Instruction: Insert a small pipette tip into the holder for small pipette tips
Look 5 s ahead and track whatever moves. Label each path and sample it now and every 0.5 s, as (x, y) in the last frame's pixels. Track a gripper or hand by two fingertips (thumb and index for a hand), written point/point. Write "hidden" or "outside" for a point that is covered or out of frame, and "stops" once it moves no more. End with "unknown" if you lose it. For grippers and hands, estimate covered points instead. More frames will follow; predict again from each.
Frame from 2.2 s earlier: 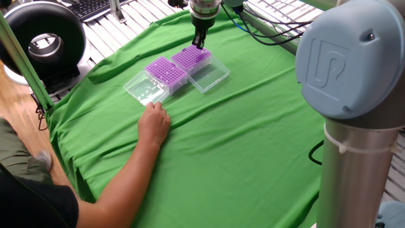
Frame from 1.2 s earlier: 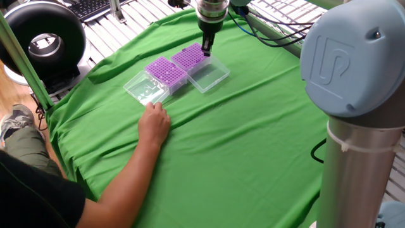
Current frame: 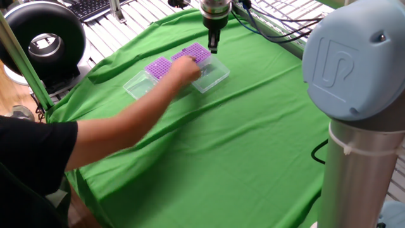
human right hand: (188, 60)/(194, 58) (186, 53)/(192, 51) (181, 54)/(186, 52) (181, 63)/(186, 60) (189, 71)/(194, 68) (199, 59)/(204, 56) (202, 53)/(207, 50) (203, 54)/(209, 51) (197, 66)/(204, 63) (176, 88)/(184, 86) (147, 103)/(158, 103)
gripper: (213, 54)/(214, 48) (213, 52)/(215, 46) (207, 53)/(209, 48) (206, 53)/(208, 47) (208, 50)/(210, 44) (203, 50)/(206, 44) (199, 50)/(201, 44) (197, 49)/(200, 43) (195, 50)/(198, 44) (184, 57)/(188, 51) (176, 65)/(180, 59)

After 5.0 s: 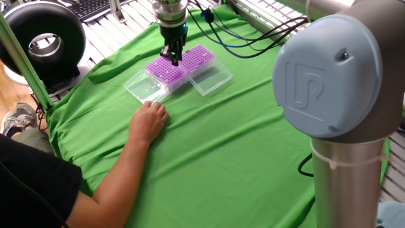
small clear pipette tip: (173, 68) (173, 68) (173, 68) (173, 68) (173, 68) (173, 69) (173, 70) (173, 68) (174, 67) (176, 62) (179, 56)
gripper: (175, 66)/(179, 60) (172, 68)/(175, 62) (171, 70)/(175, 64) (171, 70)/(175, 65) (171, 70)/(174, 65) (170, 70)/(173, 66) (171, 69)/(172, 67) (173, 67)/(173, 67) (173, 64)/(173, 64) (174, 59)/(174, 59) (180, 52)/(180, 52)

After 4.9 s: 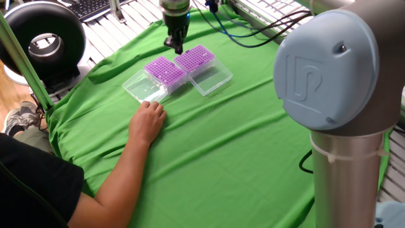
small clear pipette tip: (179, 56) (187, 53) (195, 51) (199, 53) stops
human right hand: (145, 103)/(156, 102) (145, 103)/(156, 102) (145, 103)/(156, 102) (149, 101)/(160, 100) (170, 93)/(180, 91) (191, 85)/(200, 82) stops
gripper: (178, 54)/(178, 53) (189, 48)/(189, 48) (197, 48)/(197, 48) (199, 50)/(199, 50) (199, 51)/(199, 51) (200, 52)/(200, 52) (201, 53)/(201, 52) (200, 52)/(200, 52) (198, 52)/(198, 52) stops

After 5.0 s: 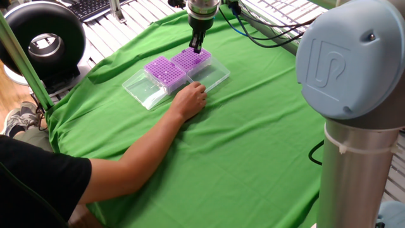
human right hand: (190, 85)/(199, 83) (190, 85)/(199, 83) (190, 85)/(199, 83) (190, 85)/(199, 83) (190, 85)/(199, 83) (190, 85)/(199, 83) (190, 85)/(199, 82) (189, 84)/(198, 81) (189, 85)/(198, 82) (189, 86)/(198, 83) (180, 89)/(189, 87)
gripper: (196, 52)/(197, 52) (196, 52)/(196, 52) (198, 53)/(198, 52) (197, 53)/(197, 52) (196, 55)/(198, 51) (198, 57)/(200, 51) (199, 56)/(201, 50) (197, 55)/(199, 49) (196, 54)/(198, 49) (191, 59)/(194, 53) (174, 69)/(179, 64)

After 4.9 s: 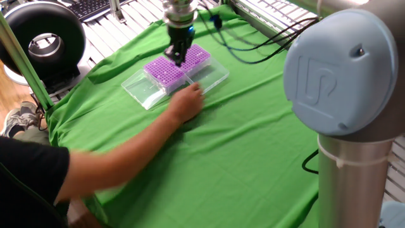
human right hand: (189, 87)/(197, 84) (145, 97)/(154, 101) stops
gripper: (178, 66)/(183, 61) (165, 75)/(171, 71) (161, 81)/(167, 77) (162, 83)/(167, 79) (163, 82)/(169, 79) (163, 82)/(168, 79) (163, 82)/(168, 79) (163, 82)/(168, 79) (163, 83)/(168, 79) stops

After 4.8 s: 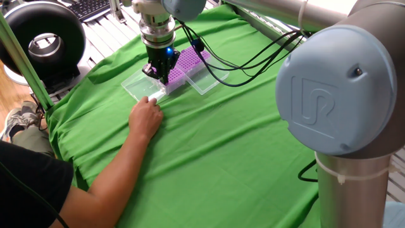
small clear pipette tip: (166, 84) (168, 82) (169, 72) (175, 59) (182, 49) (186, 48) (191, 49) (193, 51) stops
human right hand: (145, 98)/(154, 99) (146, 97)/(156, 98) (145, 97)/(155, 99) (163, 92)/(172, 90) (184, 85)/(194, 81) (187, 84)/(197, 81) (186, 83)/(195, 80) stops
gripper: (164, 82)/(165, 81) (167, 80)/(167, 80) (167, 73)/(167, 73) (173, 58)/(173, 58) (181, 46)/(181, 46) (185, 44)/(185, 44) (191, 46)/(191, 45) (193, 48)/(193, 48) stops

